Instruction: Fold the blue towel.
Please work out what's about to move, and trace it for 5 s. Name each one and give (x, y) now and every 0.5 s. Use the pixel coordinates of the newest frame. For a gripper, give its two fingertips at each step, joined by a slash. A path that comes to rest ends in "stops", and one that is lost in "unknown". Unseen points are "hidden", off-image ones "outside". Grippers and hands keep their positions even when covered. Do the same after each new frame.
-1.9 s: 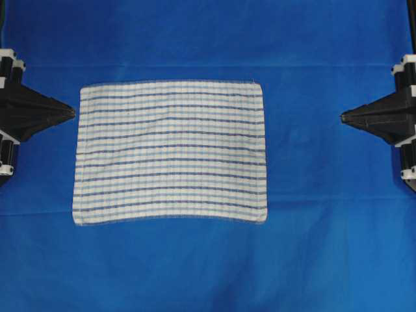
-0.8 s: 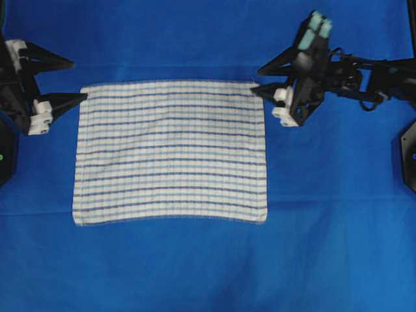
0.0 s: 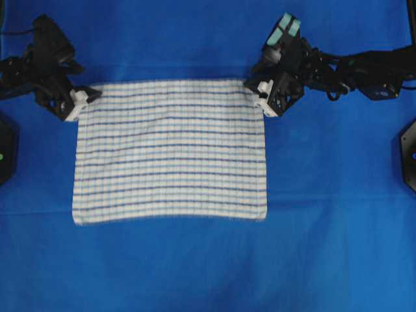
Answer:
blue-striped white towel: (170, 150) (171, 146) (171, 149) (171, 152) (171, 164) (171, 177) (170, 180) stops
robot's left gripper: (84, 68)/(102, 95) (99, 82)/(100, 84) (96, 88)/(97, 90) (87, 83)/(88, 85) (89, 131)/(89, 133) (81, 181)/(81, 184) (86, 190)/(86, 193) (88, 173)/(87, 205) (88, 145)/(92, 176) (88, 138)/(96, 165) (89, 149)/(91, 153)
robot's right gripper: (246, 94)/(261, 68) (251, 86)/(257, 76) (253, 84)/(258, 73) (252, 81)/(258, 70) (252, 137)/(254, 124) (258, 186)/(258, 172) (260, 192)/(260, 178) (258, 207)/(257, 166) (251, 165)/(258, 130) (256, 163)/(264, 130) (258, 152)/(261, 141)

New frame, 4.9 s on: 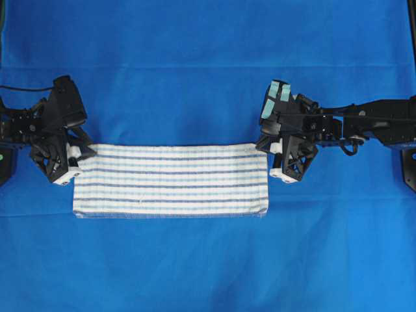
blue-striped white towel: (170, 181) (170, 181) (170, 155) (169, 129) (180, 121) (202, 113) (232, 108) (234, 113) (236, 118) (231, 118) (226, 121)
robot's left gripper: (90, 145)/(93, 156) (88, 150)/(89, 153) (84, 143)/(85, 146) (74, 133)/(75, 136) (100, 148)/(100, 151) (173, 185)/(173, 188) (231, 200)/(231, 203) (283, 200)/(283, 203) (242, 195)/(243, 198) (209, 192)/(210, 195) (208, 182)/(211, 200)
robot's right gripper: (257, 154)/(261, 138) (258, 154)/(261, 142) (259, 145)/(261, 133) (265, 134)/(267, 120) (252, 99)/(256, 87) (242, 38)/(249, 27) (237, 15)/(244, 3) (271, 16)/(279, 5) (241, 24)/(248, 14) (218, 21)/(225, 10) (218, 21)/(225, 10)

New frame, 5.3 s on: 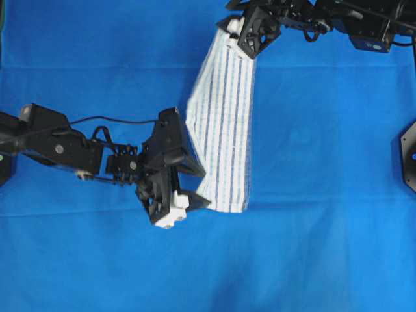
blue-striped white towel: (223, 122) (216, 121) (216, 121) (216, 121) (216, 121) (216, 121) (216, 121) (216, 119) (214, 99) (213, 91) (213, 106)
robot's left gripper: (206, 174)/(211, 205) (185, 132)/(188, 167) (152, 65)/(161, 98) (150, 64)/(160, 97) (172, 34)/(187, 69) (192, 15)/(211, 44) (197, 21)/(212, 45) (205, 35)/(207, 38) (196, 16)/(199, 19) (199, 2)/(201, 6) (198, 45)/(199, 49)
robot's right gripper: (213, 31)/outside (236, 24)/outside (271, 94)/(281, 55) (270, 104)/(279, 66) (255, 56)/(273, 22) (248, 44)/(268, 17) (246, 49)/(264, 26) (247, 45)/(254, 35) (242, 16)/(250, 6) (244, 13)/(252, 3) (243, 51)/(249, 39)

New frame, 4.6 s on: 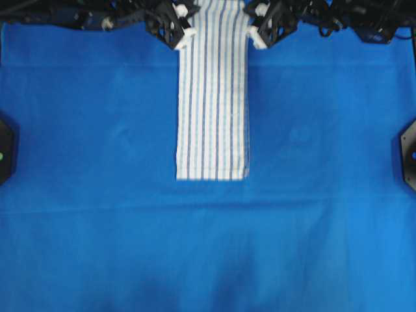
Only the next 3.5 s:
blue-striped white towel: (213, 89) (213, 110) (213, 127) (213, 132) stops
robot's left gripper: (200, 5)/(202, 8) (197, 60)/(198, 64) (195, 122)/(195, 126) (192, 141)/(192, 145) (189, 134)/(190, 159) (164, 121)/(164, 150) (103, 106)/(102, 139) (63, 109)/(61, 141)
robot's right gripper: (243, 13)/(251, 3) (243, 70)/(249, 57) (246, 129)/(249, 116) (246, 148)/(248, 134) (240, 169)/(244, 132) (247, 160)/(251, 121) (309, 146)/(310, 101) (353, 153)/(352, 111)

